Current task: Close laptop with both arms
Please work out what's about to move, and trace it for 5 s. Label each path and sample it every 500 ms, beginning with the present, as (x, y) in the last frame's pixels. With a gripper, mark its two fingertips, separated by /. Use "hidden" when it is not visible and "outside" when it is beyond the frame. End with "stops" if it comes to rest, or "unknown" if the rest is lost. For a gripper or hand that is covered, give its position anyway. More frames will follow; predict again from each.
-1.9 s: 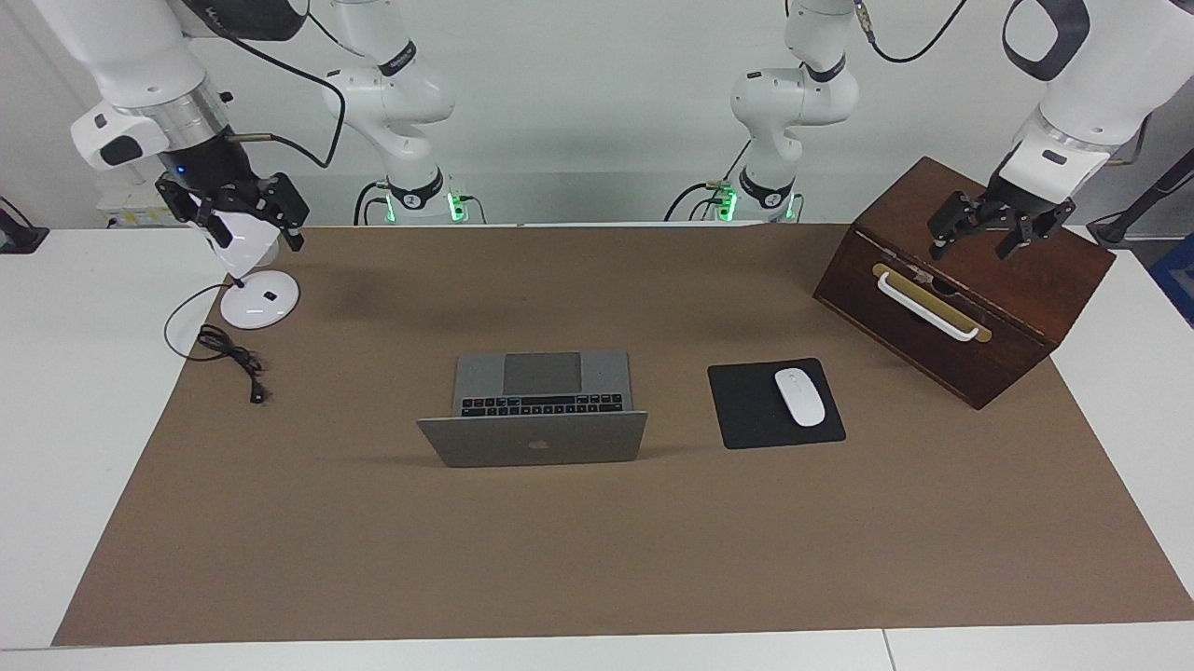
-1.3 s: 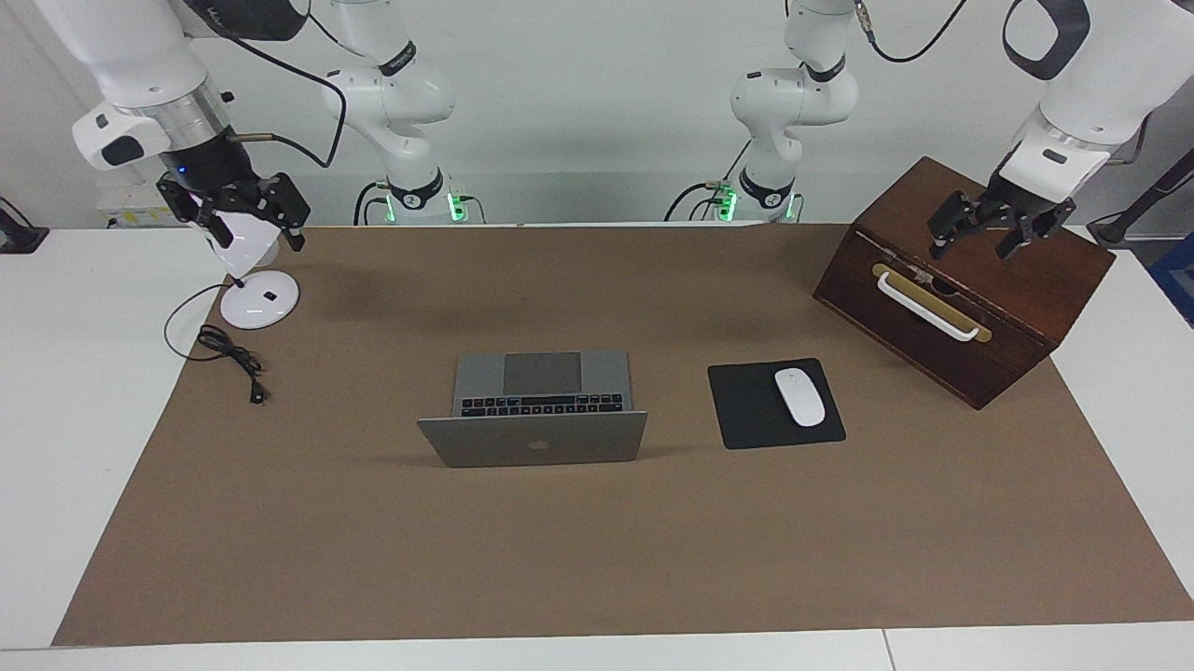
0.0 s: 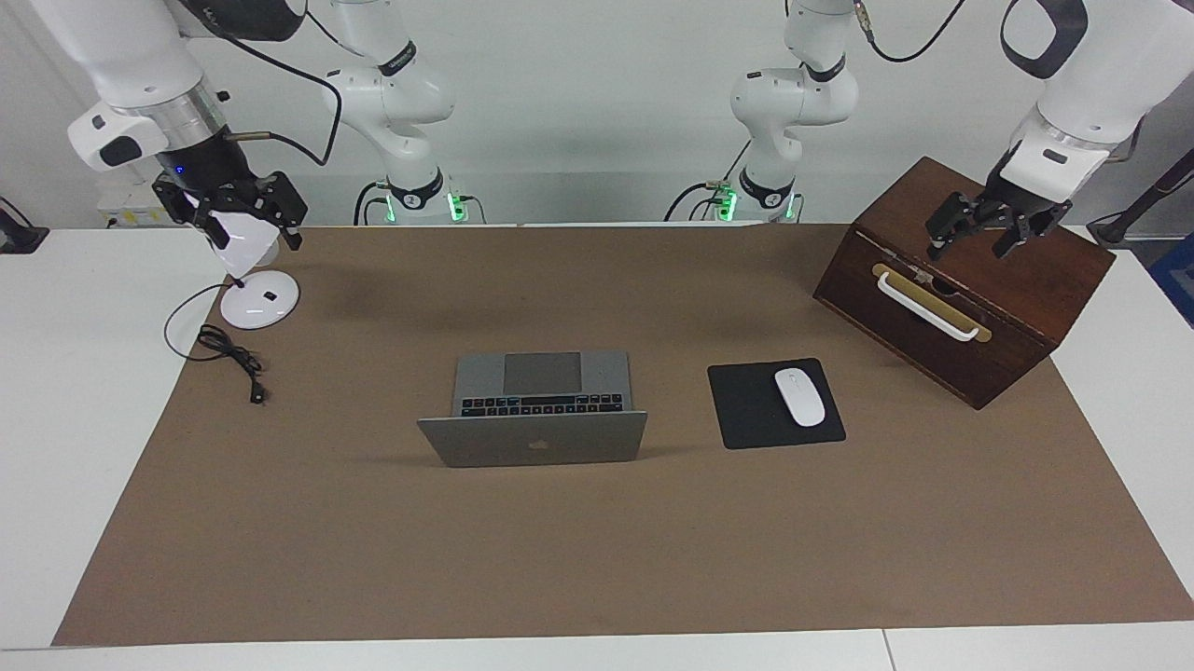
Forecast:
robot's left gripper: (937, 254)/(997, 251) (935, 253)/(996, 250) (931, 251)/(991, 248) (955, 259)/(964, 258) (971, 279)/(971, 279) (947, 301)/(948, 301) (864, 322)/(864, 322) (803, 322)/(803, 322) (726, 330)/(727, 330) (668, 343)/(669, 343) (635, 355)/(635, 355)
robot's right gripper: (227, 245)/(294, 246) (213, 244)/(279, 246) (200, 245)/(268, 247) (192, 244)/(261, 247) (201, 273)/(234, 274) (204, 298)/(204, 298) (180, 334)/(181, 335) (172, 410)/(173, 410) (246, 506)/(246, 506) (312, 504)/(313, 504) (397, 489)/(398, 489)

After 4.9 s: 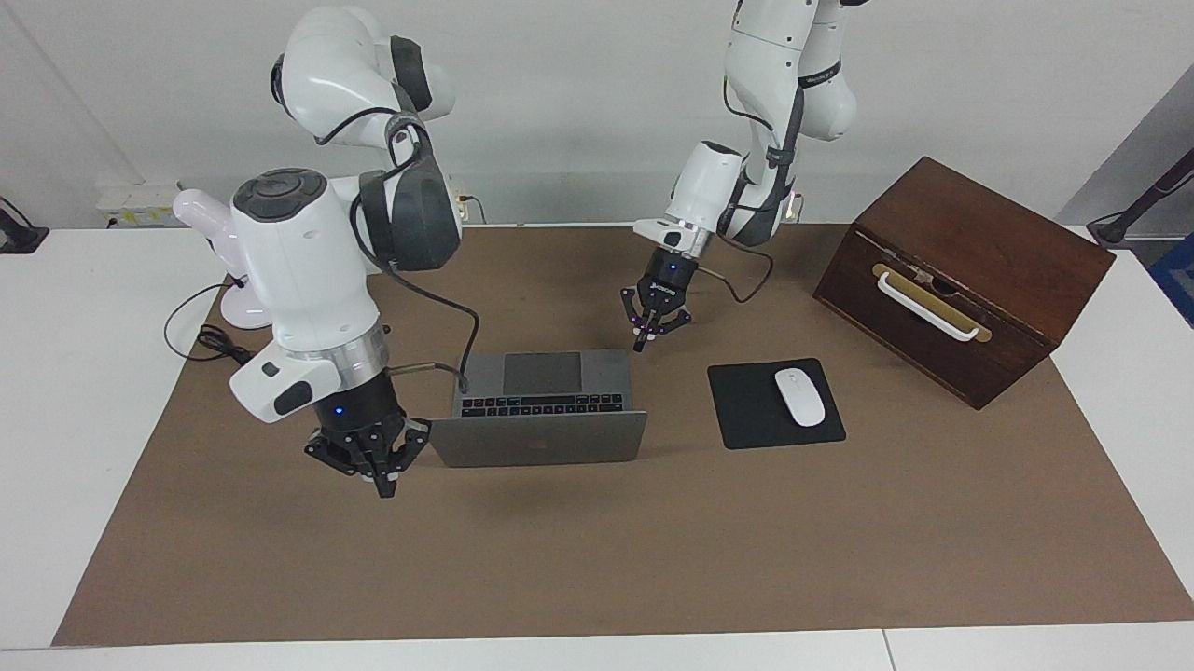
robot's left gripper: (637, 352)/(637, 352) (624, 370)/(624, 370) stops
robot's right gripper: (389, 491)/(390, 491) (458, 483)/(459, 483) (530, 469)/(531, 469) (555, 482)/(556, 482) (529, 474)/(529, 474) (504, 444)/(505, 445) (488, 414)/(488, 414) (492, 404)/(493, 404) (499, 414)/(499, 414) stops

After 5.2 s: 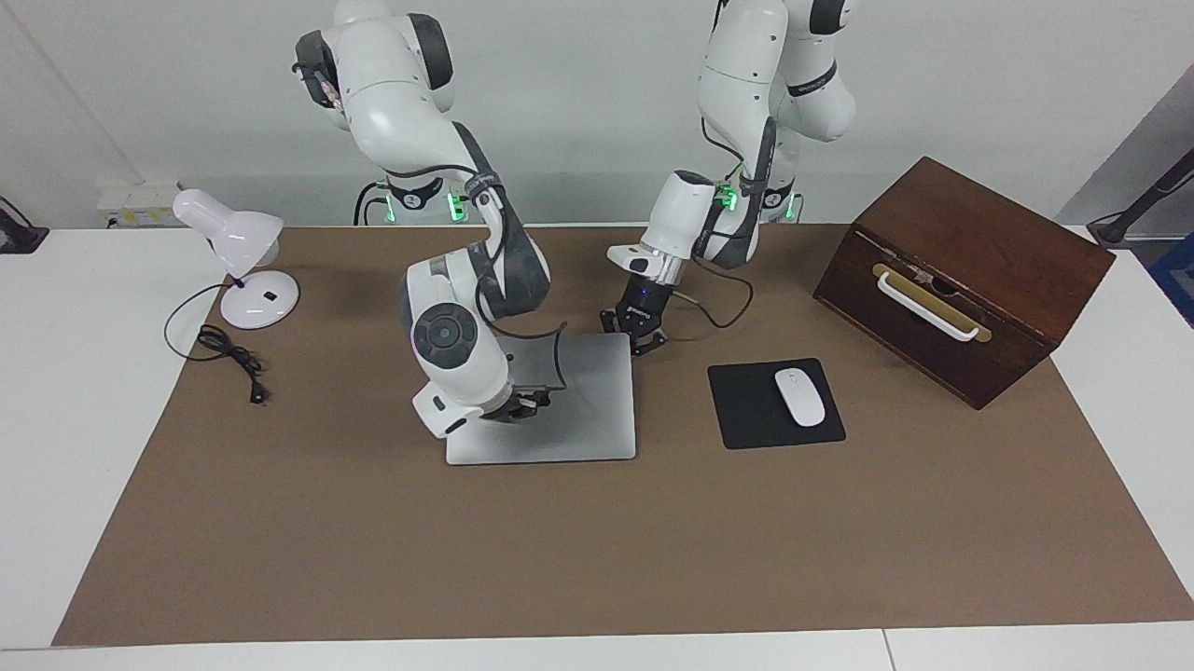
robot's left gripper: (616, 371)/(616, 371) (616, 371)/(616, 371) (616, 371)/(616, 371) (628, 366)/(628, 366) (660, 321)/(660, 321) (726, 265)/(726, 265) (811, 244)/(815, 245) (874, 236)/(923, 239) (905, 234)/(964, 234) (920, 254)/(981, 252) (917, 265)/(976, 262)
robot's right gripper: (506, 418)/(507, 418) (507, 415)/(508, 415) (472, 409)/(472, 409) (412, 416)/(420, 417) (369, 408)/(415, 407) (293, 354)/(366, 355) (259, 290)/(335, 294) (231, 237)/(305, 244) (242, 230)/(315, 235) (236, 229)/(312, 229) (235, 239)/(307, 240)

